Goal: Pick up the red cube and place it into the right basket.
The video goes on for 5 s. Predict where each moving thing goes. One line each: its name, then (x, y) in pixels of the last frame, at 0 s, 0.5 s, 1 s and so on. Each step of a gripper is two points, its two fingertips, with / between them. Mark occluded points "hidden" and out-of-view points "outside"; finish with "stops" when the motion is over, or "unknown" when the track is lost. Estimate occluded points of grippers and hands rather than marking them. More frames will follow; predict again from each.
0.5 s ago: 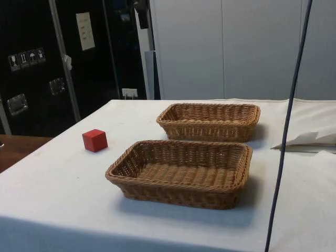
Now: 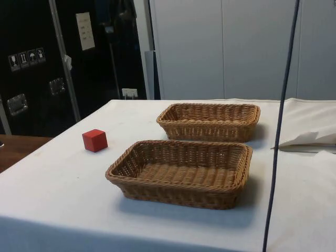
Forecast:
red cube: (95, 141) (95, 141) (95, 141) (95, 141) (95, 141) (95, 141) (95, 141) (95, 141) (95, 141) (97, 140) (97, 128)
black two-finger gripper: (112, 44)/(131, 37) (100, 62)/(121, 55) (88, 81)/(110, 73) (79, 99)/(103, 91) (81, 116)/(104, 106) (81, 123)/(104, 113) (81, 131)/(104, 120) (80, 139)/(103, 128) (82, 145)/(105, 134) (89, 148)/(103, 137) (88, 136)/(104, 125)

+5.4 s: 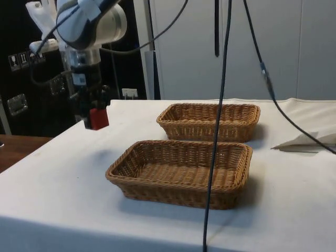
red cube: (97, 119) (106, 103) (116, 90) (131, 89) (146, 89) (162, 90) (178, 94) (193, 107) (198, 112) (199, 118) (199, 118)
black two-finger gripper: (88, 127)/(104, 117) (98, 111)/(112, 101) (108, 98)/(122, 88) (124, 97)/(137, 88) (140, 96)/(152, 87) (157, 97)/(166, 88) (174, 101)/(182, 92) (190, 114)/(196, 104) (193, 119)/(201, 109) (192, 120)/(202, 108) (180, 109)/(192, 99)

